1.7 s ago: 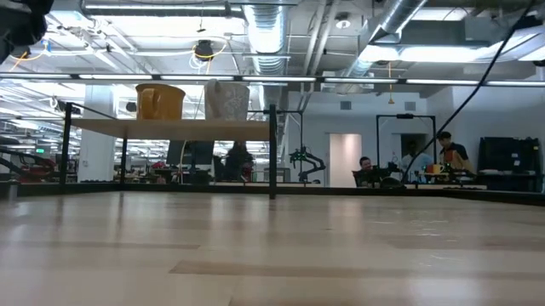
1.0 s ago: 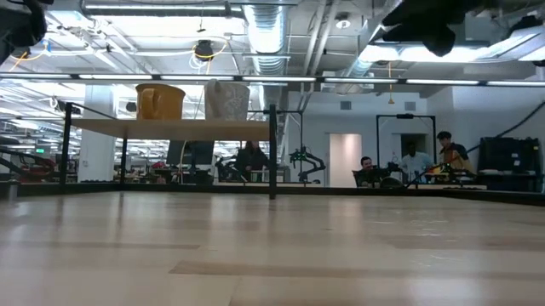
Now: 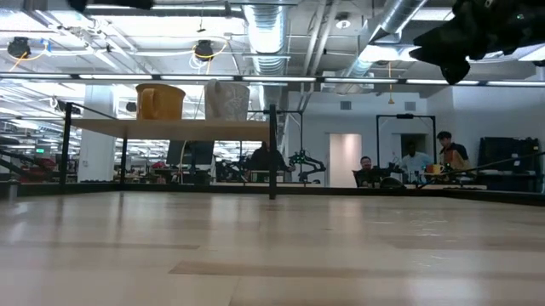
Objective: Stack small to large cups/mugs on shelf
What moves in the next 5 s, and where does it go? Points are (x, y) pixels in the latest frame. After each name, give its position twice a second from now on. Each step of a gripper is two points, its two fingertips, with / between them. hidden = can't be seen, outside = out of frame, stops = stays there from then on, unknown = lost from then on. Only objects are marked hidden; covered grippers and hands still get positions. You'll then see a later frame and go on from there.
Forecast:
robot's left gripper: (154, 7)/(156, 5) (217, 17)/(218, 15) (255, 61)/(257, 60) (252, 74)/(254, 72) (265, 62)/(267, 60) (273, 68)/(275, 66) (297, 34)/(299, 32) (293, 58)/(295, 57) (283, 71)/(285, 70) (268, 88)/(271, 87) (262, 92)/(265, 92)

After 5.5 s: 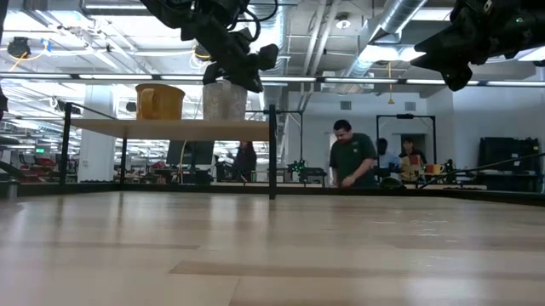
white patterned mug: (225, 103) (212, 102) (211, 102) (211, 102) (207, 102) (203, 102) stops
robot's left gripper: (259, 95)/(261, 94) (247, 92)/(249, 92) (246, 93)/(248, 93) (244, 95)/(247, 94) (235, 79)/(237, 79) (244, 55)/(246, 55) (220, 23)/(222, 21) outside outside outside outside
robot's right gripper: (415, 50)/(410, 63) (415, 50)/(410, 63) (415, 50)/(410, 63) (416, 53)/(411, 66) (416, 53)/(411, 66) (415, 52)/(411, 66) (415, 52)/(411, 66) (415, 52)/(411, 66) (416, 51)/(412, 66) (418, 53)/(413, 68) (422, 65)/(417, 78)

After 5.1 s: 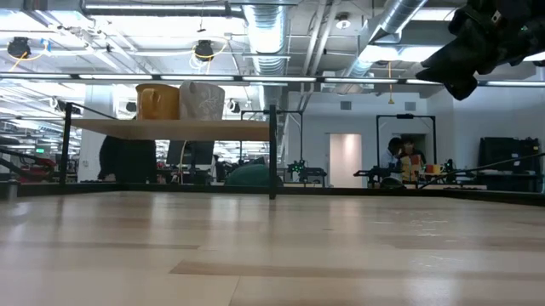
large dark green mug: hidden hidden hidden hidden hidden hidden (2, 158) (2, 158) (2, 158) (10, 159) (47, 159)

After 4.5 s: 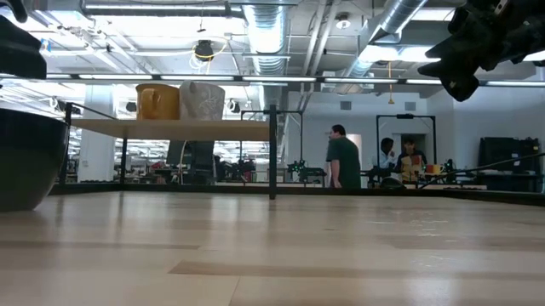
large dark green mug: (10, 159) (47, 159) (85, 160) (106, 162) (113, 164) (116, 165) (113, 165) (113, 165) (113, 165) (113, 165) (122, 165)
robot's left gripper: outside outside (48, 166)/(60, 166) (71, 167)/(83, 167) (77, 167)/(97, 166) (75, 168)/(96, 167) (79, 167)/(94, 167) (78, 167)/(94, 167) (79, 167)/(94, 167) (79, 167)/(93, 167) (85, 166)/(98, 166)

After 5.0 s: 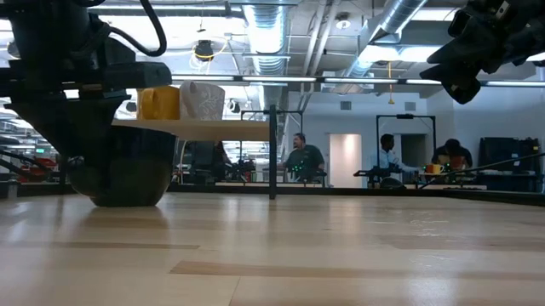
large dark green mug: (122, 165) (145, 160) (188, 82) (218, 66) (245, 75) (247, 84) (245, 97) (246, 102) stops
robot's left gripper: (85, 166)/(98, 166) (115, 159)/(125, 158) (159, 69)/(168, 67) (199, 59)/(207, 58) (236, 72)/(243, 70) (237, 80)/(243, 79) (237, 96)/(243, 95) (237, 104)/(243, 103) (232, 106)/(248, 104) (234, 106)/(248, 104) (227, 107)/(243, 106)
robot's right gripper: (428, 61)/(421, 77) (428, 61)/(421, 77) (428, 61)/(421, 77) (432, 58)/(424, 74) (438, 52)/(428, 70) (441, 50)/(429, 68) stops

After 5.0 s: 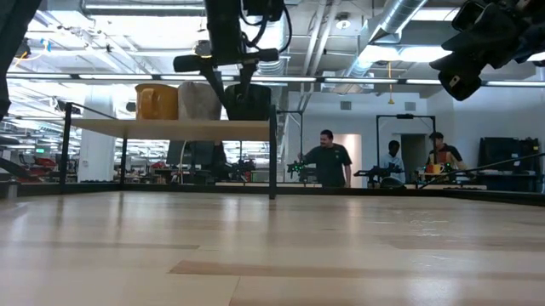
robot's left gripper: (227, 107)/(243, 106) (242, 76)/(256, 73) outside outside outside (166, 19)/(172, 11) (157, 68)/(164, 61) (185, 80)/(190, 73) (173, 85)/(178, 78) (155, 90)/(160, 83) (161, 97)/(163, 89)
robot's right gripper: (444, 48)/(431, 66) (444, 48)/(431, 66) (443, 48)/(430, 66) (418, 53)/(413, 67) (416, 51)/(411, 65) (413, 38)/(408, 53) (420, 29)/(411, 43) (426, 34)/(412, 47) (438, 31)/(425, 43) (446, 24)/(432, 37) (448, 29)/(434, 43)

